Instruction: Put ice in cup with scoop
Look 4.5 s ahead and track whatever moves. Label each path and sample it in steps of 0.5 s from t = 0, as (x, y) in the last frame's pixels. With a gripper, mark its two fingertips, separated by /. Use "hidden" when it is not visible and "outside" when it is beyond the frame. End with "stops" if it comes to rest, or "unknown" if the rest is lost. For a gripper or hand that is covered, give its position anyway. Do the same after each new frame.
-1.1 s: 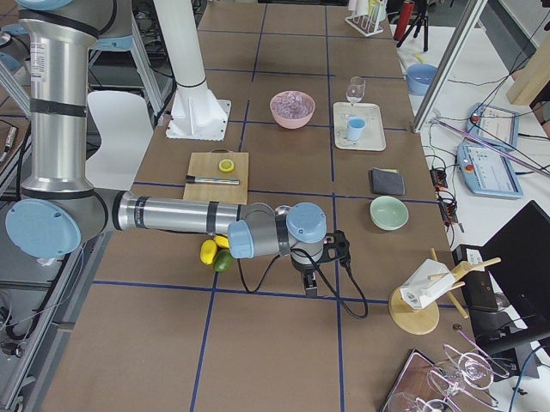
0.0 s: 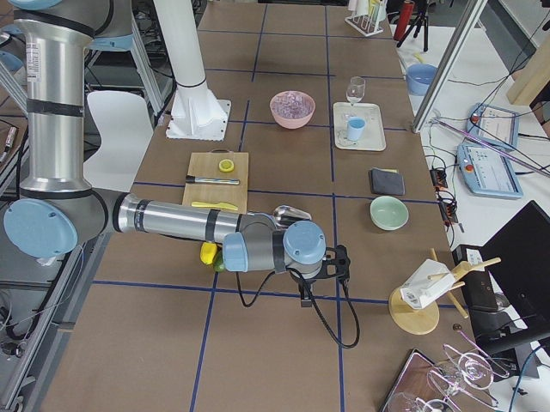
robot's right gripper: (303, 265)/(305, 296) (309, 255)/(309, 286) (308, 249)/(307, 280) (309, 249)/(308, 280) (309, 250)/(307, 281) (307, 253)/(306, 284) (308, 253)/(306, 284) (308, 257)/(308, 288) (304, 262)/(303, 293) (301, 262)/(299, 293)

